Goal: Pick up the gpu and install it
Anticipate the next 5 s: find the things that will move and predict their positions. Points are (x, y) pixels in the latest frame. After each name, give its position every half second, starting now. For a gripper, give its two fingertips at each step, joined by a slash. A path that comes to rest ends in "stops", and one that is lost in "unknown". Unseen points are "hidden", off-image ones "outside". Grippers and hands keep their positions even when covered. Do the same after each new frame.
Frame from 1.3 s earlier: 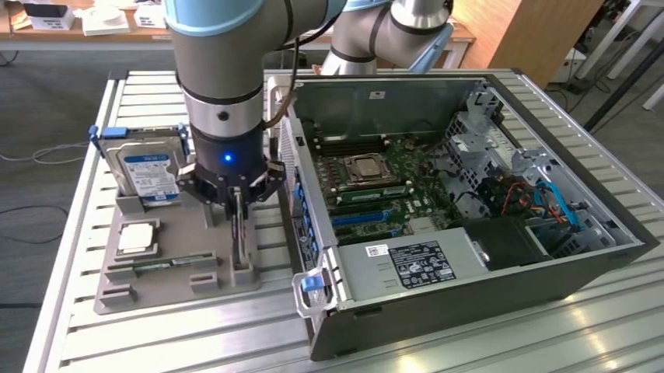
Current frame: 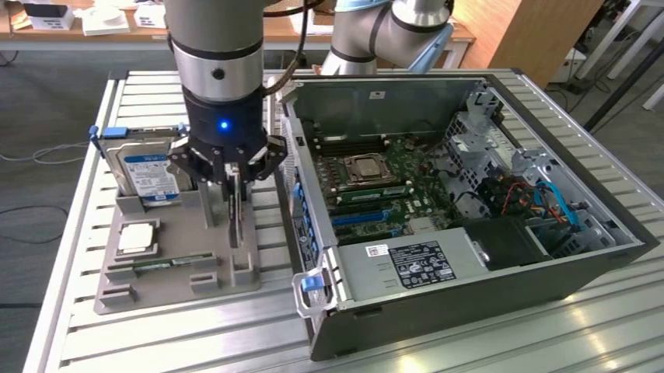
graphics card: (234, 205) (234, 196) (233, 186) (232, 176) (231, 167) (230, 154) (228, 141) (227, 130) (226, 118) (228, 113) (234, 112)
gripper: (242, 195)/(228, 195) (241, 188)/(227, 188) (240, 180)/(225, 181) (239, 170)/(224, 171) (238, 158)/(222, 159) (237, 145)/(221, 146) (236, 133)/(219, 134) (235, 122)/(217, 123) (234, 113)/(216, 114) stops

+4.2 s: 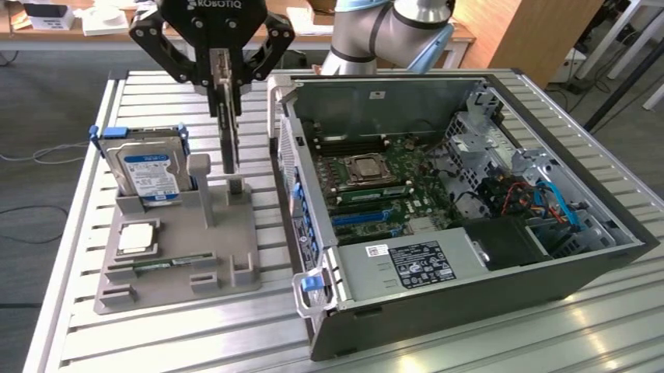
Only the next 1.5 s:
graphics card: (225, 114) (231, 113) (236, 111) (242, 110)
gripper: (234, 110)/(216, 111) (233, 109)/(216, 109) (237, 109)/(219, 109) (248, 108)/(231, 109)

